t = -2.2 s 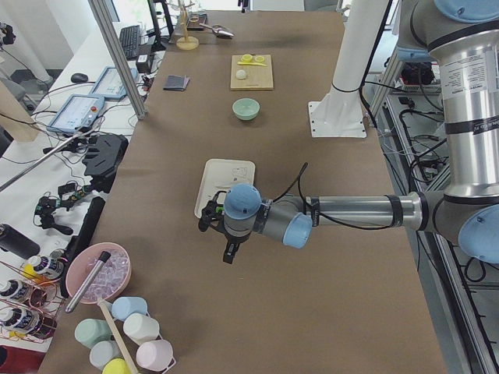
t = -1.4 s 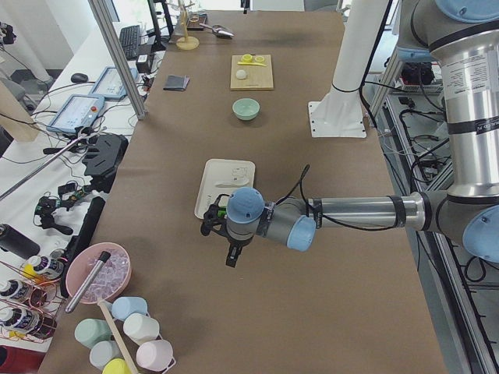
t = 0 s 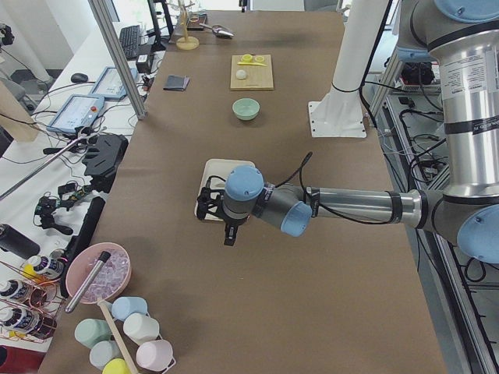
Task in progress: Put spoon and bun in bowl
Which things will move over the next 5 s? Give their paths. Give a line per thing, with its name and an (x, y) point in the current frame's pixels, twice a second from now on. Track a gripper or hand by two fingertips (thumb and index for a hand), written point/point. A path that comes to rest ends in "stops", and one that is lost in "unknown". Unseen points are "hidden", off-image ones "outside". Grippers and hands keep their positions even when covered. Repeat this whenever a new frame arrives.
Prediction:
white spoon: (232, 184) (232, 184) (232, 184) (232, 184) (232, 184) (232, 184) (232, 184) (232, 184) (233, 169) (234, 135) (238, 115)
hand on the left: outside outside outside outside outside outside outside outside outside (66, 66)/(70, 72) (75, 69)/(81, 73)
hand on the right: outside outside outside outside outside outside outside outside outside (59, 37)/(65, 37) (82, 39)/(88, 38)
robot's left gripper: (229, 241)/(233, 217) (228, 219)/(232, 195) (227, 191)/(228, 172) (226, 178)/(227, 163) (226, 183)/(227, 171) (226, 186)/(227, 177) (229, 186)/(230, 178) (230, 186)/(231, 181) (227, 176)/(228, 173) (228, 139)/(228, 136) (238, 114)/(238, 111)
robot's right gripper: (244, 12)/(242, 6) (241, 18)/(238, 13) (241, 31)/(239, 26) (242, 44)/(240, 38) (243, 49)/(240, 43) (243, 51)/(240, 45) (243, 52)/(241, 46) (243, 52)/(241, 46) (243, 53)/(241, 46) (243, 62)/(240, 54) (242, 71)/(238, 63)

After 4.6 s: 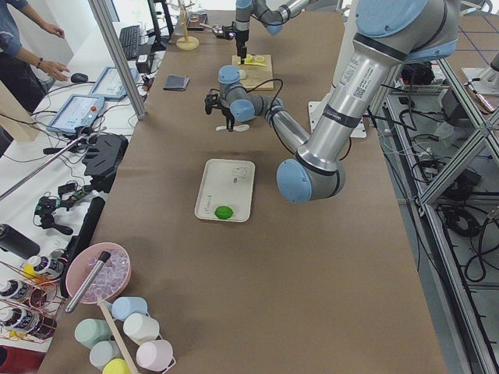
white spoon: (234, 128) (239, 111) (241, 106) (240, 108) (239, 111) hidden hidden hidden (239, 111) stops
white round bun: (241, 74) hidden hidden hidden hidden hidden (250, 100) (250, 104) (250, 109) stops
hand on the left: (66, 66)/(70, 72) (78, 70)/(84, 74) (83, 71)/(90, 74) stops
hand on the right: (59, 37)/(65, 37) (88, 40)/(95, 38) (100, 41)/(107, 38) (100, 41)/(107, 38) (100, 41)/(108, 38) (100, 41)/(108, 38) (104, 40)/(112, 37) (115, 37)/(123, 34) (125, 34)/(134, 31) (125, 34)/(134, 30) (122, 36)/(130, 33)
robot's left gripper: (231, 131)/(231, 128) (239, 112)/(239, 109) (239, 105)/(239, 102) (239, 107)/(239, 102) (237, 108)/(237, 94) (232, 132)/(234, 116) (222, 157)/(226, 139) (221, 162)/(224, 145) (218, 194)/(223, 175) (219, 237)/(226, 216) (225, 247)/(229, 222)
robot's right gripper: (242, 64)/(239, 57) (242, 72)/(239, 65) (243, 74)/(241, 68) (243, 73)/(242, 72) (241, 72)/(240, 72) (245, 86)/(245, 85) (252, 99)/(251, 98) (250, 98)/(250, 92) (243, 68)/(242, 61) (246, 40)/(244, 33) (246, 23)/(242, 17)

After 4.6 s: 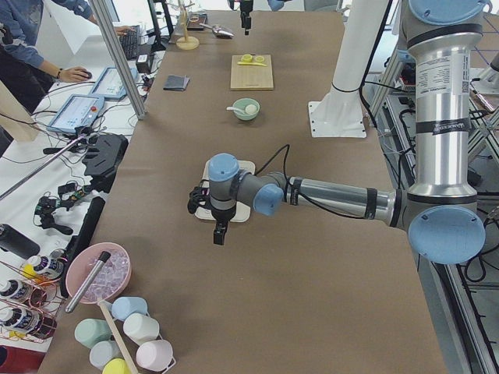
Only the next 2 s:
hand on the right: (125, 34)/(133, 30) (121, 37)/(129, 34) (118, 41)/(125, 38) (118, 44)/(125, 41) (121, 45)/(128, 44)
robot's left gripper: (221, 243)/(227, 221) (225, 248)/(229, 223) (225, 250)/(229, 225) (225, 253)/(227, 227) (230, 260)/(232, 234)
robot's right gripper: (247, 35)/(244, 28) (246, 22)/(242, 15) (248, 19)/(243, 13) (246, 16)/(242, 11) (248, 14)/(244, 9)

